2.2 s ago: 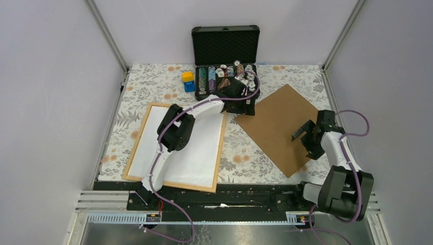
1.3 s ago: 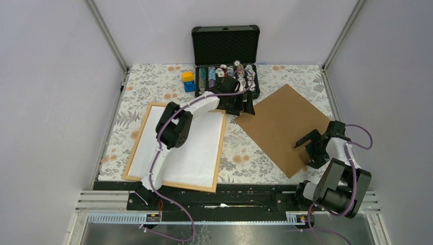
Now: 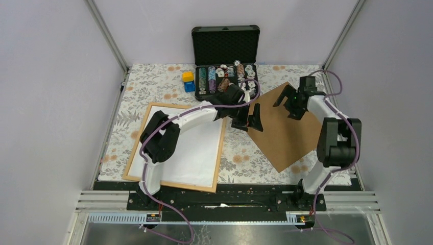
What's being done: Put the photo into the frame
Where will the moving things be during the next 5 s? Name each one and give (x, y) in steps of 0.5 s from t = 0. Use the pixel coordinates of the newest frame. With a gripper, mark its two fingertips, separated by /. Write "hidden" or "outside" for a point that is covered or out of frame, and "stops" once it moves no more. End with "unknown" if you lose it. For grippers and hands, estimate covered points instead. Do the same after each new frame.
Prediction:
brown backing board: (285, 126) (285, 127) (285, 128) (285, 129) (285, 129) (286, 131) stops
robot's left gripper: (249, 129)/(263, 129) (250, 129)/(264, 129) (250, 133)/(264, 133) (240, 131)/(255, 130) (241, 129)/(256, 129) (241, 132)/(256, 132) (246, 133)/(260, 133) (247, 137)/(262, 139) (248, 136)/(263, 138) (250, 134)/(264, 136) (252, 134)/(266, 134)
robot's right gripper: (275, 105)/(288, 116) (271, 122)/(284, 133) (300, 108)/(314, 120) (275, 89)/(287, 99) (264, 74)/(275, 83) (266, 82)/(278, 92) (318, 104)/(328, 119) (342, 127)/(349, 145) (338, 129)/(344, 147) (338, 127)/(343, 144) (337, 123)/(342, 139)

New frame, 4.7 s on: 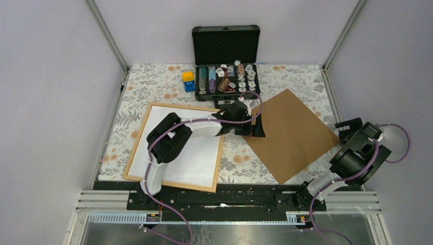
brown backing board: (287, 136) (286, 132) (286, 128) (286, 124) (286, 124) (297, 112) (296, 105) (287, 110) (278, 114) (273, 121) (277, 132)
robot's left gripper: (251, 134)/(265, 135) (252, 134)/(266, 134) (253, 133)/(267, 133) (254, 134)/(268, 134) (252, 132)/(266, 132) (243, 114)/(258, 116) (238, 106)/(252, 105) (255, 116)/(265, 110) (259, 112)/(269, 104) (256, 115)/(264, 107) (250, 121)/(261, 115)
robot's right gripper: (337, 124)/(342, 141) (335, 121)/(339, 137) (338, 113)/(338, 125) (341, 118)/(341, 119) (342, 117)/(342, 118) (358, 90)/(358, 90) (344, 45)/(344, 46) (337, 59)/(337, 59) (327, 78)/(327, 78) (312, 76)/(315, 81) (308, 90)/(320, 104)

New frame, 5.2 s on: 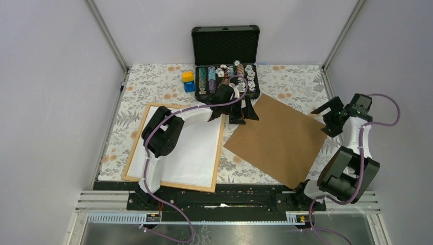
brown backing board: (278, 137) (278, 137) (278, 137) (278, 137) (278, 137) (278, 137) (280, 137) (284, 138) (288, 138) stops
robot's left gripper: (247, 122)/(259, 119) (243, 128)/(257, 125) (243, 125)/(257, 123) (245, 119)/(259, 117) (251, 119)/(264, 116) (241, 118)/(257, 116) (243, 117)/(258, 114) (252, 118)/(266, 115) (256, 119)/(269, 116) stops
robot's right gripper: (312, 112)/(322, 128) (307, 135)/(317, 152) (307, 134)/(317, 151) (321, 136)/(330, 154) (333, 130)/(340, 148) (335, 128)/(342, 146) (338, 128)/(344, 145) (336, 127)/(343, 144) (338, 124)/(343, 141) (334, 122)/(342, 138) (331, 120)/(340, 136)

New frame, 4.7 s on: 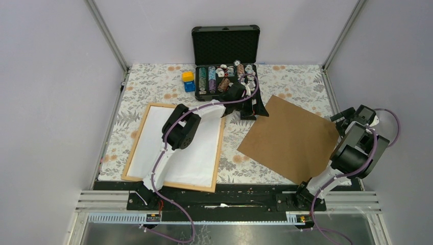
brown backing board: (290, 138) (290, 137) (291, 133) (290, 130) (286, 128) (278, 123) (263, 111) (227, 117) (187, 136) (178, 134) (174, 136)
robot's left gripper: (257, 119)/(269, 116) (256, 119)/(269, 115) (256, 119)/(268, 115) (254, 119)/(266, 115) (252, 119)/(264, 115) (244, 114)/(258, 111) (214, 76)/(231, 75) (191, 73)/(211, 73) (180, 86)/(200, 89) (185, 95)/(204, 99) (186, 96)/(205, 100)
robot's right gripper: (334, 120)/(343, 136) (330, 118)/(339, 133) (336, 101)/(344, 114) (336, 93)/(340, 106) (325, 101)/(327, 105) (328, 96)/(328, 96) (333, 68)/(333, 68) (261, 79)/(261, 79) (215, 103)/(215, 103) (206, 103)/(206, 103) (204, 107)/(204, 107)

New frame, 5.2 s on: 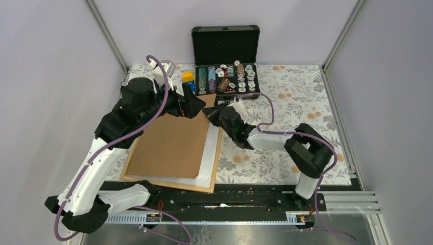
brown backing board: (173, 138) (172, 140) (172, 143) (172, 145) (172, 146) (173, 146) (173, 146) (173, 146) (173, 146) (180, 147) (197, 148)
wooden picture frame with white insert: (177, 146) (175, 146) (173, 146) (173, 146) (173, 146) (173, 146) (173, 146) (173, 146) (173, 146) (180, 147) (196, 148)
robot's left gripper: (186, 97)/(205, 101) (186, 97)/(205, 102) (189, 98)/(208, 102) (189, 103)/(208, 106) (189, 104)/(208, 107) (192, 106)/(210, 110) (202, 114)/(219, 115) (158, 115)/(175, 108) (128, 125)/(141, 112) (136, 126)/(146, 113) (164, 124)/(174, 113)
robot's right gripper: (203, 109)/(203, 109) (202, 112)/(202, 112) (199, 117)/(205, 122) (208, 131)/(225, 132) (216, 132)/(225, 133) (214, 133)/(220, 134) (236, 131)/(247, 132) (214, 146)/(229, 147) (217, 144)/(231, 146) (219, 138)/(232, 141) (234, 130)/(246, 136)

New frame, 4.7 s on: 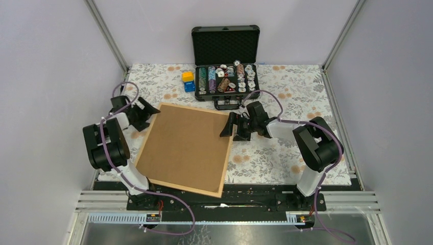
brown backing board: (187, 148) (206, 149) (219, 155) (219, 155) (219, 155) (219, 155) (218, 155) (217, 154) (214, 153) stops
wooden picture frame with white insert: (187, 148) (205, 149) (218, 155) (218, 155) (218, 155) (218, 155) (218, 155) (217, 154) (214, 153) stops
robot's left gripper: (151, 124)/(160, 112) (172, 123)/(182, 113) (176, 131)/(190, 123) (175, 136)/(188, 127) (177, 137)/(189, 127) (177, 136)/(190, 127) (177, 136)/(190, 127) (179, 136)/(190, 126) (176, 132)/(187, 122) stops
robot's right gripper: (221, 135)/(233, 139) (241, 128)/(253, 136) (250, 135)/(265, 141) (254, 146)/(269, 152) (255, 153)/(266, 157) (255, 156)/(263, 159) (254, 155)/(263, 159) (251, 155)/(259, 159) (248, 152)/(254, 158) (245, 155)/(254, 160) (244, 156)/(254, 159)

